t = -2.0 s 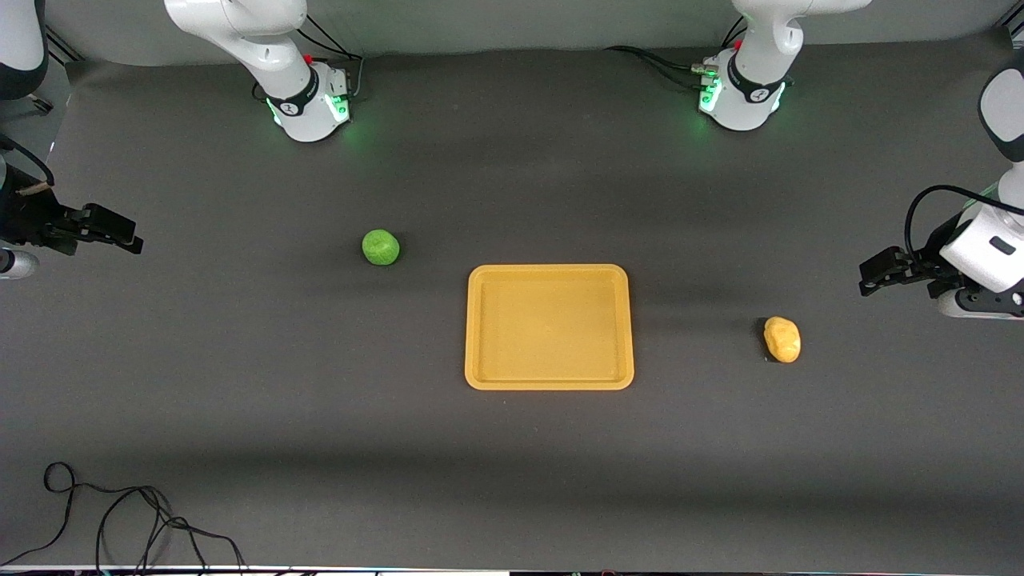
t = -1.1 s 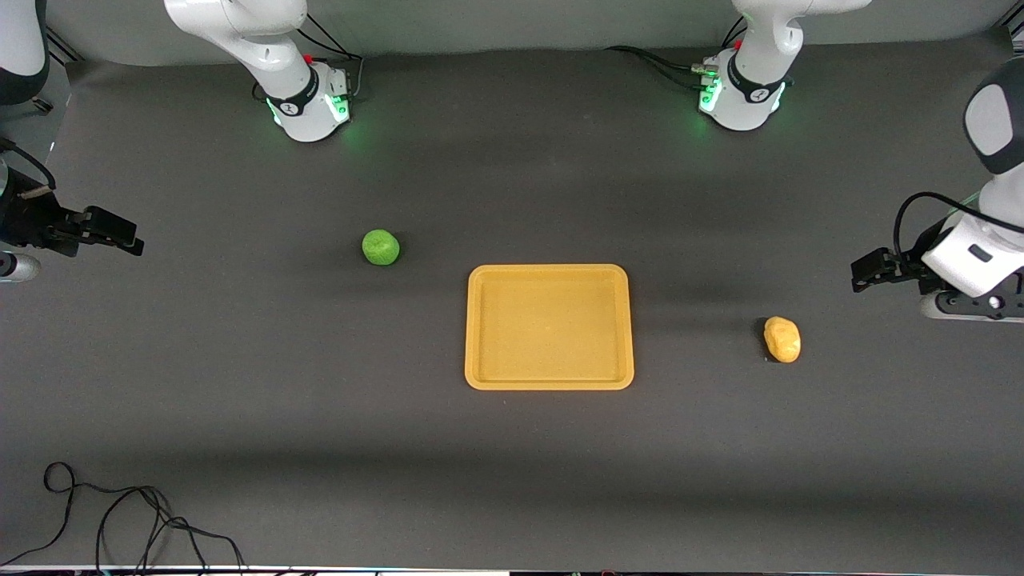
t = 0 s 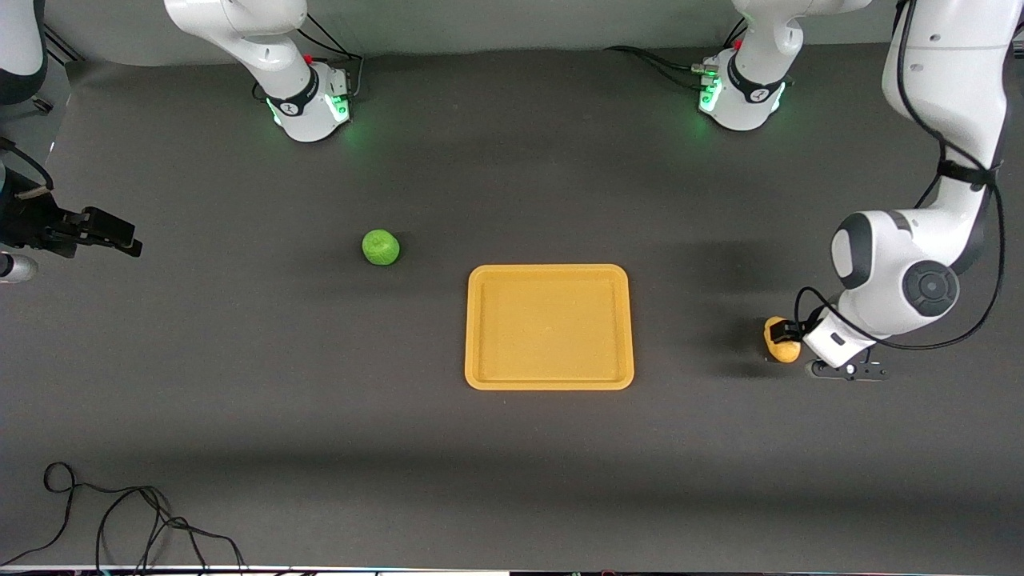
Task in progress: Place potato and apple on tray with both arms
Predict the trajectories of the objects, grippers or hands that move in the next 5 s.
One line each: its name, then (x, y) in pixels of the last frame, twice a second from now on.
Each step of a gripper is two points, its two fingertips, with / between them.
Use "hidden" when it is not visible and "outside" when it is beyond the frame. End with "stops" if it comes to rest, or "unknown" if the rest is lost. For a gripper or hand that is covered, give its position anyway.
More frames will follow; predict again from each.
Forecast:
yellow potato: (781, 339) (786, 346) (718, 344) (635, 327) (606, 325) stops
robot's left gripper: (776, 339)/(815, 340) (773, 347)/(800, 347) (722, 352)/(751, 348) (612, 328)/(639, 322) (594, 325)/(620, 319) (588, 335)/(631, 325) (678, 346)/(728, 334) (816, 326)/(873, 322) (869, 305)/(928, 304) (863, 286)/(925, 283) (871, 284)/(938, 282)
robot's right gripper: (77, 252)/(137, 251) (78, 252)/(138, 251) (81, 252)/(141, 251) (171, 233)/(231, 232) (269, 182)/(327, 181) (297, 148)/(351, 144) (325, 196)/(372, 192) (358, 243)/(399, 241) (356, 258)/(395, 256) (353, 252)/(392, 251) (353, 248)/(388, 248)

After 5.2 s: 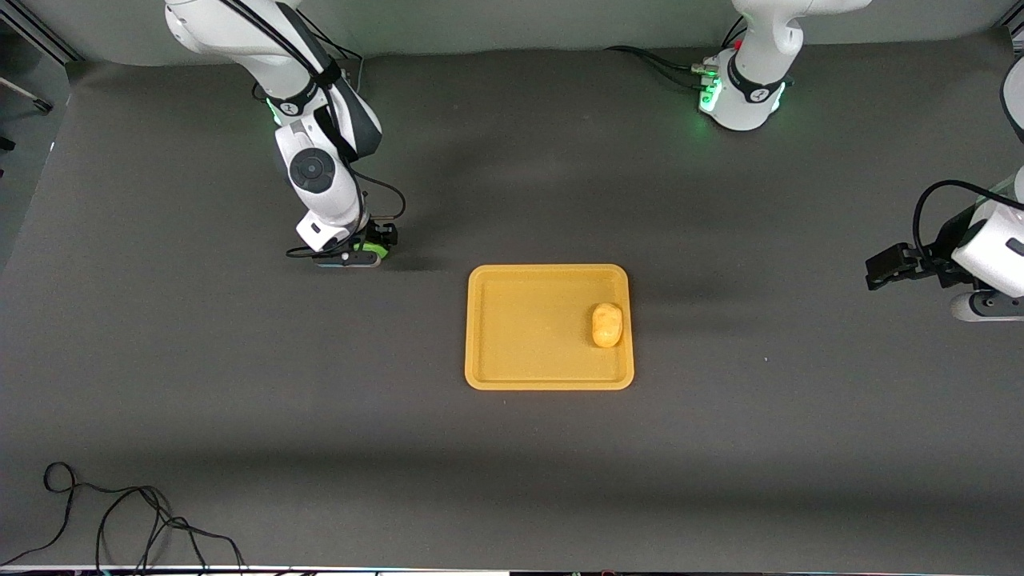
green apple: (373, 245) (352, 230) (327, 242) (471, 304) (507, 312) (543, 321) (542, 329) stops
robot's right gripper: (354, 246)/(386, 246) (332, 231)/(367, 232) (307, 247)/(351, 246) (453, 301)/(496, 302) (540, 291)/(577, 290) (530, 324)/(564, 323) (524, 331)/(557, 332) (522, 332)/(565, 333) (493, 281)/(548, 284) (316, 247)/(380, 250) (154, 240)/(215, 238)

